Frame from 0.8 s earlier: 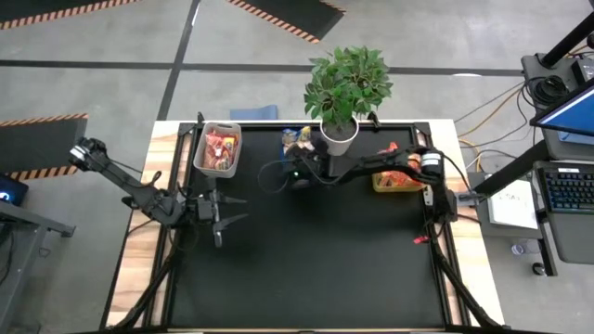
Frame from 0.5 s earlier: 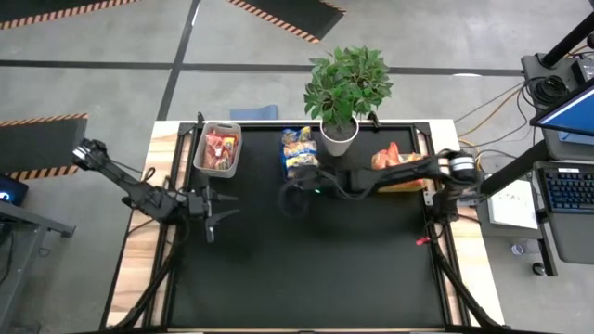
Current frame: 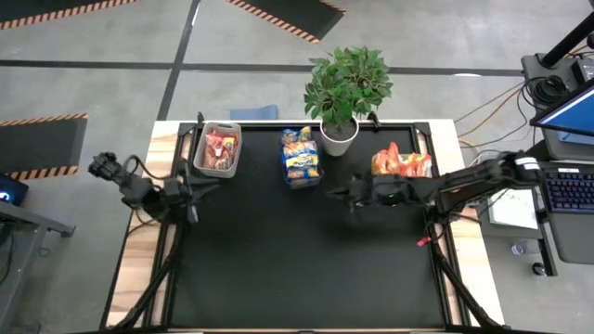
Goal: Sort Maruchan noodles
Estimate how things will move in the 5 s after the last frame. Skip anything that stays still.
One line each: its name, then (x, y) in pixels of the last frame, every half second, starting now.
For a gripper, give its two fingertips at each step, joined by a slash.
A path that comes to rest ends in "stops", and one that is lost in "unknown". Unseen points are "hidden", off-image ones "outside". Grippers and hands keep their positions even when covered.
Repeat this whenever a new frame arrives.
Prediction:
right gripper: (325, 193)/(325, 195) (355, 185)/(355, 186) (366, 183)/(366, 184) (377, 180)/(377, 182) stops

